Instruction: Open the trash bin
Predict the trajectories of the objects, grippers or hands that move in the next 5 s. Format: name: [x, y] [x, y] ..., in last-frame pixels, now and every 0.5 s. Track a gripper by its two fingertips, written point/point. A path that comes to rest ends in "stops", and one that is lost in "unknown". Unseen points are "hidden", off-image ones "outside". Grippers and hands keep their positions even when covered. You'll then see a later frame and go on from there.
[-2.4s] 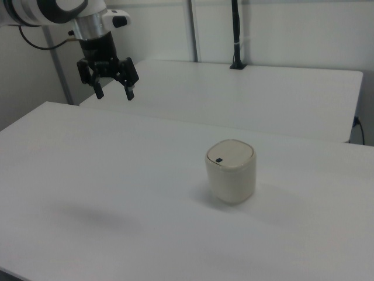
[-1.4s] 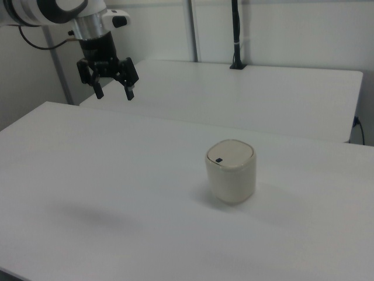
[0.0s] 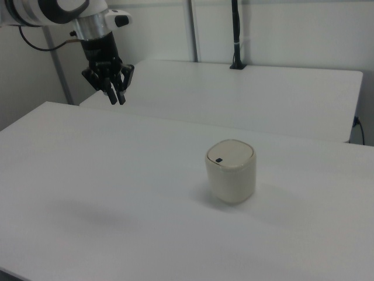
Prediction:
gripper: [123, 103]/[115, 103] [122, 104]/[117, 104] [123, 104]/[116, 104] [123, 104]/[116, 104] [123, 104]/[116, 104] [125, 103]/[119, 104] [127, 104]/[120, 104] [130, 103]/[118, 104] [135, 101]/[112, 101] [136, 100]/[110, 101] [136, 101]/[123, 101]

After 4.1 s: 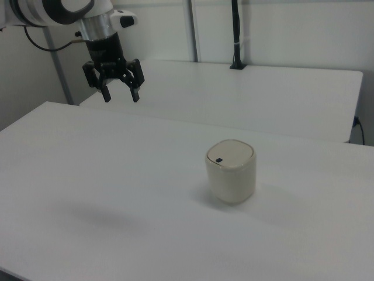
cream trash bin with hinged lid: [231, 170] [231, 170] [231, 170] [231, 170] [231, 170] [232, 170] [232, 170] [232, 170] [232, 168] [233, 164] [233, 163]
gripper: [136, 100]/[110, 101] [135, 101]/[111, 101] [137, 99]/[128, 99] [154, 99]/[150, 99] [181, 111]/[179, 111] [197, 122]/[197, 122] [217, 147]/[217, 147] [228, 160]/[227, 160] [227, 146]/[227, 146] [179, 110]/[178, 110] [136, 102]/[135, 102]

